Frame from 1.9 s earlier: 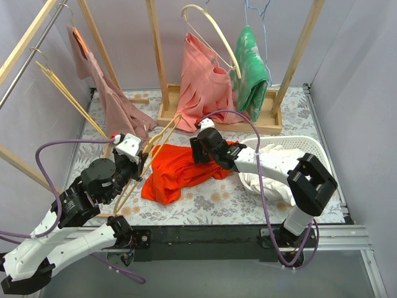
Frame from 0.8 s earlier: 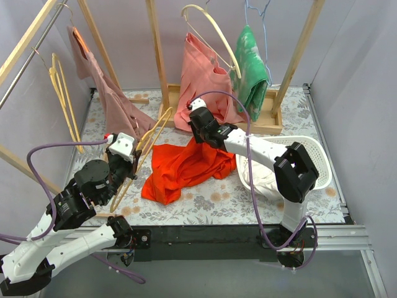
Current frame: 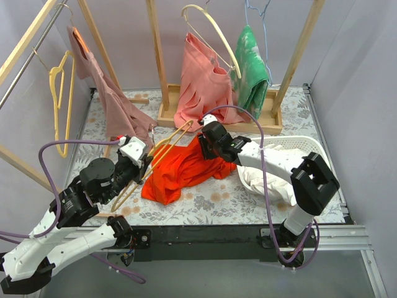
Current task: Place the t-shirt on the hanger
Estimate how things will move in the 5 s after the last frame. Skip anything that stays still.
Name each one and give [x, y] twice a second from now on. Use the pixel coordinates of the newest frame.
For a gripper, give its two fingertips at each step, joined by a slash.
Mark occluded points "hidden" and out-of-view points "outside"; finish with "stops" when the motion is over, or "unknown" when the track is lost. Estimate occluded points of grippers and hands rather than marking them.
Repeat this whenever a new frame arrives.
yellow hanger: [153, 163] [156, 173] [156, 179] [157, 177] [165, 175] stops
robot's left gripper: [151, 155]/[153, 156] [156, 168]/[157, 170] [164, 171]/[166, 172] [170, 167]/[171, 169] stops
robot's right gripper: [203, 153]/[208, 151] [207, 152]/[207, 152] [208, 145]/[208, 145] [212, 150]/[212, 150] [220, 152]/[220, 152] [215, 150]/[221, 149] [213, 152]/[213, 152] [199, 137]/[199, 137] [215, 157]/[222, 155] [209, 151]/[216, 149] [206, 145]/[206, 145]

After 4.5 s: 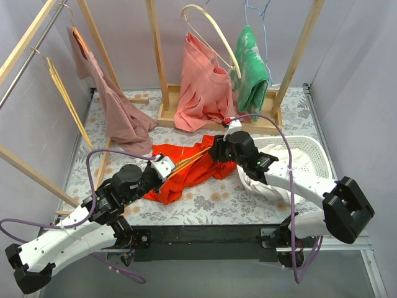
orange t-shirt: [185, 168] [185, 167] [184, 166] [185, 165] [186, 164] [187, 163] [190, 163] [199, 166] [200, 168] stops
yellow hanger: [167, 173] [166, 172] [160, 169] [162, 169] [165, 168] [165, 168] [172, 169] [189, 173] [194, 175] [200, 176] [205, 174]
robot's left gripper: [172, 169]/[173, 170] [170, 168]/[171, 169] [166, 163]/[167, 164] [168, 165]/[170, 167] [166, 164]/[167, 165] [165, 163]/[166, 165] [172, 167]/[173, 169] [186, 170]/[187, 172] [193, 173]/[193, 175] [201, 173]/[202, 175] [207, 169]/[208, 170]
robot's right gripper: [209, 151]/[216, 149] [206, 145]/[206, 145] [182, 140]/[182, 140] [175, 148]/[183, 141] [207, 152]/[219, 147] [209, 149]/[209, 149] [238, 130]/[238, 130] [255, 134]/[256, 134] [256, 135]/[262, 135] [244, 136]/[254, 135] [219, 154]/[225, 149]

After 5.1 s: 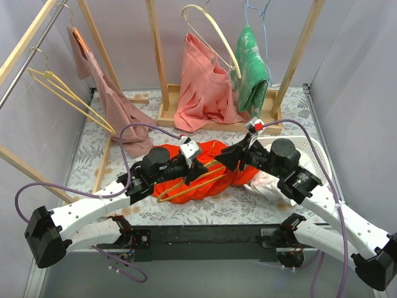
orange t-shirt: [202, 170] [201, 170] [201, 170] [202, 171] [202, 170] [202, 170] [203, 169] [205, 168] [206, 165] [206, 162] [204, 159]
yellow hanger: [205, 174] [206, 172] [208, 171] [212, 176] [215, 177] [216, 177] [216, 175] [219, 170] [229, 165] [237, 159] [238, 153]
robot's left gripper: [208, 168]/[208, 170] [209, 166]/[210, 168] [210, 163]/[213, 166] [193, 138]/[209, 148] [183, 166]/[189, 166] [185, 191]/[195, 193] [188, 195]/[194, 196] [189, 176]/[190, 176] [184, 168]/[185, 168] [191, 179]/[192, 179] [192, 181]/[192, 182]
robot's right gripper: [215, 156]/[221, 150] [207, 153]/[212, 149] [210, 148]/[210, 148] [215, 151]/[215, 151] [219, 154]/[219, 154] [219, 154]/[219, 154] [219, 152]/[219, 152] [224, 143]/[224, 143] [236, 133]/[236, 133] [240, 131]/[240, 131] [233, 116]/[233, 116]

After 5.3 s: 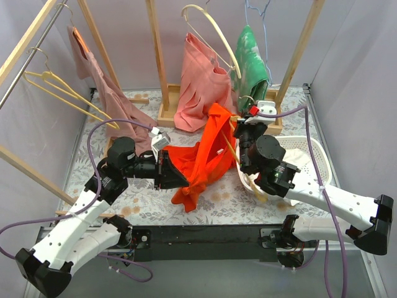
orange t-shirt: [202, 157] [202, 159] [204, 161] [203, 161] [204, 162] [203, 164] [200, 169] [197, 172] stops
yellow hanger: [239, 150] [238, 151] [238, 155] [238, 155] [239, 158] [238, 161] [221, 168] [206, 177] [202, 186] [199, 192] [201, 190]
robot's left gripper: [189, 183]/[189, 184] [190, 178]/[190, 179] [190, 171]/[195, 172] [212, 178]/[218, 177] [212, 172]/[220, 170] [222, 186]/[223, 186] [203, 195]/[204, 195] [203, 192]/[204, 192] [198, 194]/[199, 194] [191, 198]/[192, 198] [191, 198]/[192, 198]
robot's right gripper: [245, 108]/[245, 108] [253, 108]/[253, 108] [246, 115]/[246, 115] [245, 116]/[245, 116] [245, 117]/[245, 117] [251, 123]/[251, 123] [215, 134]/[215, 134] [193, 145]/[193, 145] [183, 162]/[185, 161] [177, 176]/[185, 169] [193, 192]/[204, 186]

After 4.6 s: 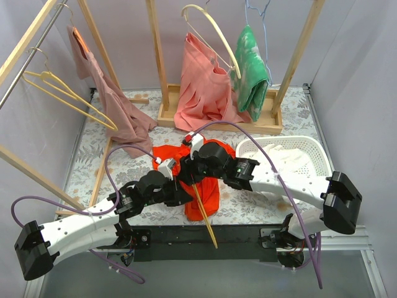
orange t-shirt: [195, 174] [195, 172] [191, 170] [191, 167] [191, 166] [189, 167] [190, 170] [192, 172] [192, 174] stops
yellow hanger: [198, 192] [201, 190] [203, 186] [209, 170] [212, 162] [211, 163] [210, 170] [209, 177] [209, 180] [210, 182] [210, 183]
robot's left gripper: [191, 198]/[192, 198] [192, 198]/[192, 198] [192, 199]/[193, 199] [193, 201]/[193, 201] [193, 207]/[194, 207] [196, 214]/[196, 214] [192, 212]/[197, 213] [189, 186]/[196, 186] [184, 163]/[191, 162] [181, 161]/[188, 165] [179, 152]/[186, 160]
robot's right gripper: [178, 176]/[186, 170] [194, 192]/[204, 186] [203, 185]/[203, 185] [216, 163]/[216, 163] [219, 150]/[219, 150] [218, 141]/[218, 141] [209, 151]/[209, 151] [206, 163]/[206, 163] [206, 166]/[206, 166] [204, 168]/[204, 168] [208, 172]/[208, 172]

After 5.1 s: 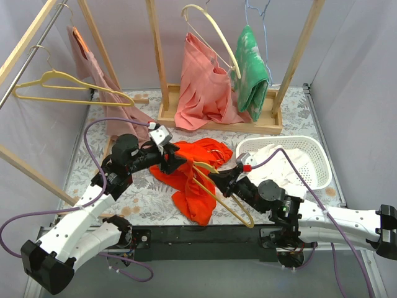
orange t-shirt: [192, 176] [192, 176] [191, 177] [188, 178] [185, 179] [185, 177] [185, 176] [185, 176] [185, 175] stops
yellow hanger: [210, 184] [212, 188] [212, 193] [208, 190] [200, 167] [203, 154] [205, 148] [205, 148] [205, 146] [204, 142] [204, 140]
robot's left gripper: [180, 149]/[187, 159] [184, 152]/[188, 170] [182, 163]/[185, 182] [179, 170]/[180, 179] [176, 159]/[181, 167] [171, 148]/[177, 154] [170, 148]/[176, 154] [170, 148]/[176, 154] [171, 147]/[177, 153] [168, 145]/[174, 151] [165, 142]/[172, 148]
robot's right gripper: [209, 172]/[209, 172] [208, 178]/[208, 178] [205, 183]/[205, 183] [198, 177]/[199, 174] [209, 152]/[228, 143] [205, 185]/[214, 180] [206, 185]/[214, 187] [199, 189]/[207, 191] [192, 193]/[198, 194] [204, 189]/[204, 189] [242, 139]/[242, 139]

